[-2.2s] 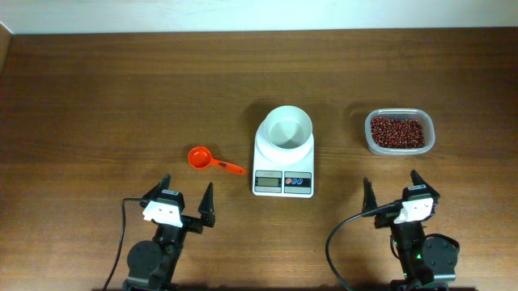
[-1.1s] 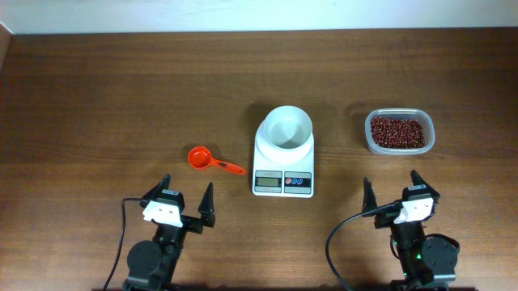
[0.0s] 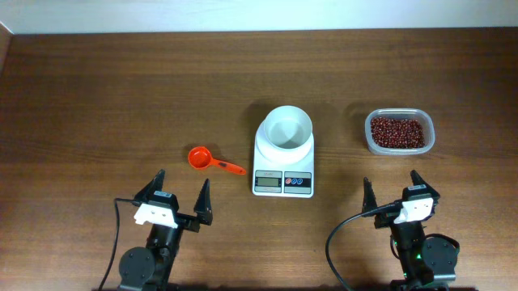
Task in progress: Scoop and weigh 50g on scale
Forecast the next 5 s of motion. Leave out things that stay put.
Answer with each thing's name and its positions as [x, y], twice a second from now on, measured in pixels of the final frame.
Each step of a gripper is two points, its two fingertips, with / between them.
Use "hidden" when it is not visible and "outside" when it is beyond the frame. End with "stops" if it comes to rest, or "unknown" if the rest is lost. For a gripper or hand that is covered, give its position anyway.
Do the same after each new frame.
robot's left gripper: [164, 171]/[207, 180] [160, 171]/[205, 180] [161, 175]/[204, 183] [163, 170]/[206, 179] [188, 140]/[228, 148] [189, 159]/[225, 152] [186, 163]/[206, 149] [189, 159]/[191, 157] [186, 164]/[186, 164] [182, 174]/[182, 174] [182, 166]/[182, 166]

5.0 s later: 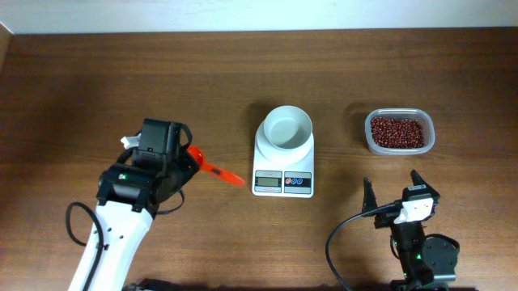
orange measuring scoop: [207, 165] [224, 173] [222, 166] [220, 161] [221, 160] [226, 162] [232, 165] [246, 173] [258, 177] stops
robot's left gripper: [182, 166]/[182, 166] [198, 174]/[198, 174] [199, 174]/[199, 174] [193, 168]/[193, 168] [193, 167]/[193, 167] [200, 169]/[200, 169] [206, 171]/[206, 171] [226, 176]/[226, 176] [236, 179]/[236, 179] stops
robot's right gripper: [367, 178]/[410, 171] [367, 178]/[410, 171] [367, 178]/[410, 171] [367, 178]/[410, 171] [363, 179]/[405, 172] [347, 189]/[357, 186] [303, 201]/[315, 191] [281, 182]/[287, 179] [267, 183]/[274, 180] [267, 186]/[272, 185] [268, 187]/[270, 186]

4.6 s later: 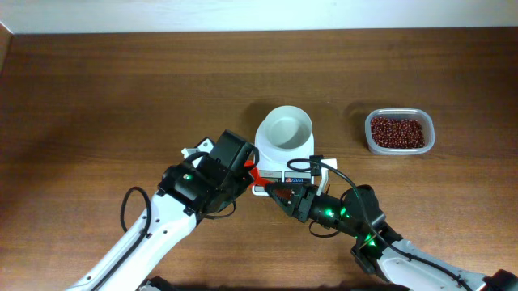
orange measuring scoop: [258, 179] [259, 179] [261, 181] [311, 176] [362, 171] [372, 170] stops
robot's left gripper: [237, 180]/[237, 180] [237, 181]/[237, 181] [232, 188]/[247, 177] [203, 191]/[235, 164] [267, 180]/[267, 180] [285, 178]/[285, 178] [288, 182]/[289, 182] [287, 180]/[289, 179] stops
robot's right gripper: [267, 187]/[271, 186] [268, 187]/[270, 186] [269, 188]/[269, 188] [313, 193]/[313, 193] [377, 183]/[377, 183] stops

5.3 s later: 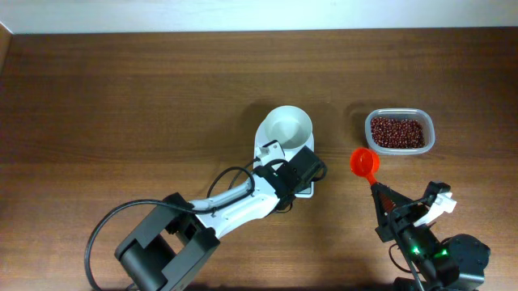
orange measuring scoop: [370, 173] [372, 171] [375, 169] [378, 169] [382, 170] stops
robot's left gripper: [284, 177]/[284, 177] [283, 177]/[283, 177] [260, 159]/[260, 159] [297, 164]/[297, 164] [288, 179]/[288, 179] [288, 180]/[288, 180] [286, 180]/[286, 180] [287, 179]/[287, 179] [286, 179]/[286, 179] [284, 176]/[284, 176] [288, 181]/[288, 181]
robot's right gripper: [375, 185]/[375, 185] [375, 185]/[375, 185] [379, 182]/[379, 182] [375, 186]/[375, 186] [387, 181]/[387, 181] stops

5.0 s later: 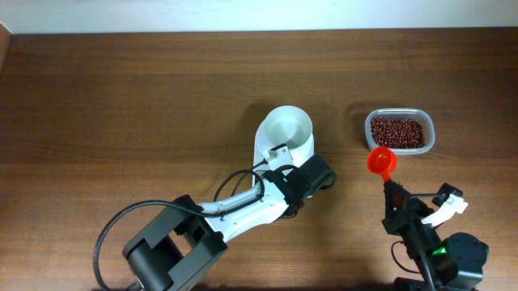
orange measuring scoop: [384, 171] [390, 165] [392, 158] [384, 166] [384, 170] [385, 171] [386, 172] hidden hidden hidden [418, 138]
robot's left gripper: [288, 181]/[288, 181] [217, 177]/[249, 164] [166, 142]/[219, 163] [207, 153]/[237, 195] [204, 142]/[223, 182] [208, 137]/[229, 177] stops
robot's right gripper: [388, 182]/[389, 182] [391, 180]/[392, 180] [391, 167]/[391, 167] [388, 175]/[389, 175] [389, 176]/[389, 176] [389, 176]/[389, 176] [399, 176]/[399, 176] [423, 132]/[423, 132] [405, 138]/[405, 138] [411, 140]/[411, 140] [416, 141]/[417, 141]

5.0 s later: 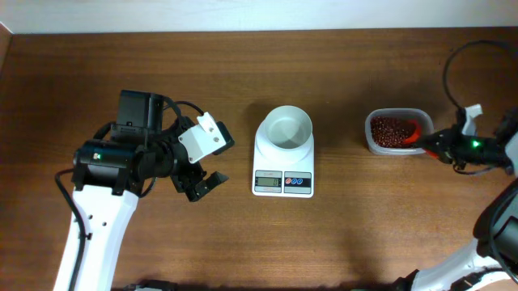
orange measuring scoop: [418, 138] [421, 135] [395, 128] [352, 121] [317, 121] [307, 115] stops
robot's right gripper: [416, 141]/[417, 141] [427, 140]/[427, 140] [414, 134]/[414, 134] [354, 128]/[354, 128] [324, 128]/[324, 128] [315, 122]/[315, 121] stops

